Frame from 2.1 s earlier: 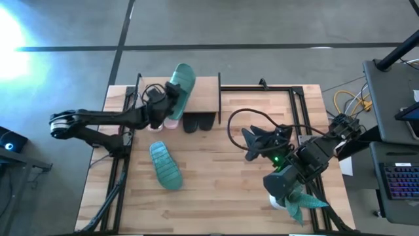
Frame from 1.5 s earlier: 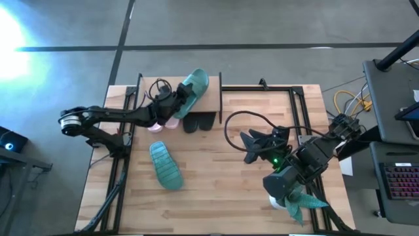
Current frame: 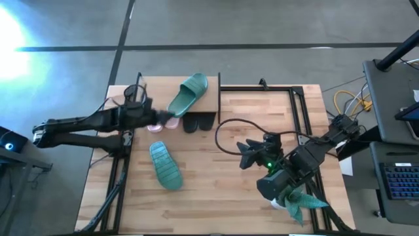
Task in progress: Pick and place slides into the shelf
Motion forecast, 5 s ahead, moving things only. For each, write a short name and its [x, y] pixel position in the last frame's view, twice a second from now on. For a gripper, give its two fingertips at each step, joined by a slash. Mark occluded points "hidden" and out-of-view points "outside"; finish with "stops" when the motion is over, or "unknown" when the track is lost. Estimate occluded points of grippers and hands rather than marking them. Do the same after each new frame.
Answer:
green slide sandal: [166, 166] [166, 166] [166, 166] [177, 170] [189, 174] [201, 178] [201, 178] [201, 178] [201, 178] [199, 175] [191, 168]
robot's left gripper: [170, 109]/[174, 109] [152, 155]/[153, 159] [144, 165]/[146, 171] [156, 153]/[160, 158] [181, 159]/[183, 165] [177, 170]/[178, 176] [160, 184]/[160, 190] [166, 195]/[167, 201] [186, 197]/[187, 203] [186, 191]/[189, 196] [160, 161]/[165, 166]
robot's right gripper: [238, 143]/[246, 140] [227, 156]/[234, 154] [221, 156]/[228, 154] [220, 155]/[228, 153] [220, 155]/[228, 153] [220, 172]/[228, 169] [212, 172]/[218, 169] stops

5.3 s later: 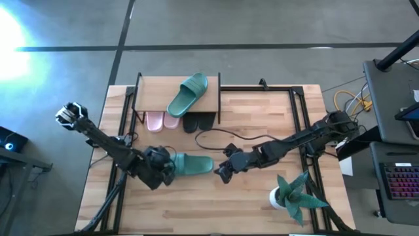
green slide sandal: [187, 165] [178, 169] [168, 171] [160, 170] [161, 169] [163, 168] [165, 169] [161, 172] stops
robot's left gripper: [170, 161]/[175, 166] [188, 161]/[191, 168] [163, 171]/[166, 178] [157, 179]/[161, 184] [138, 177]/[144, 182] [140, 163]/[147, 166] [163, 161]/[168, 166] [160, 176]/[164, 182] [153, 175]/[158, 180] [158, 170]/[160, 178] [156, 170]/[158, 177]
robot's right gripper: [214, 171]/[219, 166] [213, 164]/[218, 160] [212, 163]/[218, 159] [213, 163]/[218, 159] [214, 163]/[219, 158] [214, 163]/[220, 158] [214, 162]/[220, 157] [214, 159]/[220, 155] [214, 159]/[220, 155] [215, 160]/[221, 155] [219, 162]/[225, 156]

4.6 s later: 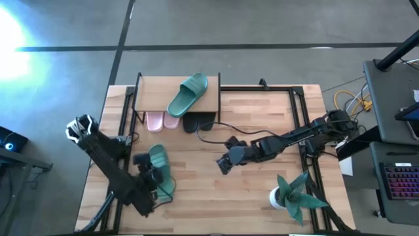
green slide sandal: [160, 172] [160, 172] [161, 171] [161, 170] [160, 165] [156, 142] [155, 103] [159, 88] [161, 86] [164, 88] [167, 89]
robot's left gripper: [156, 169]/[158, 177] [156, 170]/[159, 177] [158, 166]/[161, 173] [156, 160]/[159, 165] [157, 159]/[157, 160] [158, 133]/[158, 133] [153, 92]/[153, 92] [155, 71]/[155, 71] [163, 68]/[163, 68] [167, 76]/[167, 76] [168, 77]/[168, 77]

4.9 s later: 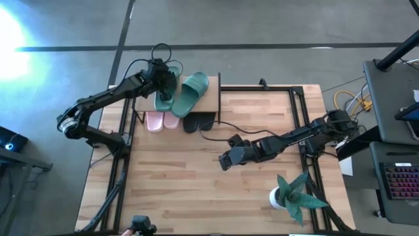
robot's left gripper: [167, 76]/[167, 76] [168, 78]/[168, 78] [168, 78]/[168, 78] [168, 78]/[168, 78] [169, 78]/[169, 78] [171, 79]/[171, 79] [171, 79]/[171, 79] [167, 79]/[167, 79] [169, 80]/[169, 81] [165, 79]/[167, 85] [157, 79]/[161, 85]
robot's right gripper: [219, 157]/[225, 153] [218, 155]/[225, 151] [206, 129]/[210, 127] [211, 100]/[211, 100] [206, 94]/[207, 94] [203, 91]/[203, 90] stops

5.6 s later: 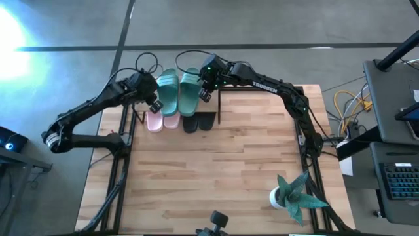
robot's left gripper: [151, 91]/[153, 93] [156, 89]/[157, 91] [150, 88]/[152, 90] [165, 98]/[166, 100] [160, 102]/[161, 103] [154, 109]/[154, 109] [146, 106]/[146, 107] [151, 118]/[151, 119] [148, 125]/[147, 126] [128, 147]/[127, 148] [118, 154]/[117, 154]
robot's right gripper: [202, 87]/[202, 87] [201, 87]/[201, 86] [201, 87]/[201, 87] [200, 113]/[200, 112] [206, 125]/[206, 125] [236, 122]/[237, 122] [247, 118]/[247, 118] [250, 125]/[250, 125] stops

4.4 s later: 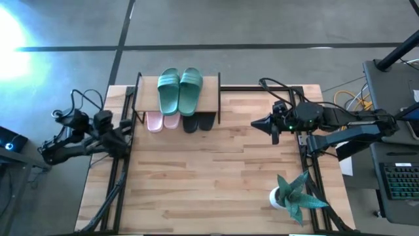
robot's left gripper: [133, 143]/[133, 144] [115, 153]/[114, 154] [135, 153]/[135, 154] [160, 155]/[160, 155] [152, 153]/[152, 154] [157, 157]/[157, 158] [161, 161]/[161, 161] [160, 160]/[159, 160] [160, 160]/[160, 160] [166, 143]/[166, 143] [165, 138]/[165, 139]
robot's right gripper: [250, 124]/[250, 124] [251, 124]/[251, 124] [252, 124]/[252, 124] [252, 124]/[252, 124] [252, 125]/[252, 125] [252, 123]/[253, 123] [252, 123]/[253, 123] [252, 124]/[252, 124] [253, 124]/[253, 124] [251, 125]/[251, 125] [244, 131]/[244, 131]

